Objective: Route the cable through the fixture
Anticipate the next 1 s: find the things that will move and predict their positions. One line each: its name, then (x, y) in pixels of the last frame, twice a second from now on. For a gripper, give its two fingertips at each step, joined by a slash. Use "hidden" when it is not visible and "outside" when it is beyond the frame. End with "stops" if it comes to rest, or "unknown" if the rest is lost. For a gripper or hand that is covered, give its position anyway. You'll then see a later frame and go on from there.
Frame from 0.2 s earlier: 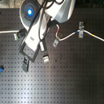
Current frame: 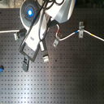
white cable with colored bands: (58, 32) (56, 31) (54, 31)
robot's right gripper: (43, 33)/(43, 32) (36, 31)/(37, 30) (29, 28)/(30, 28)

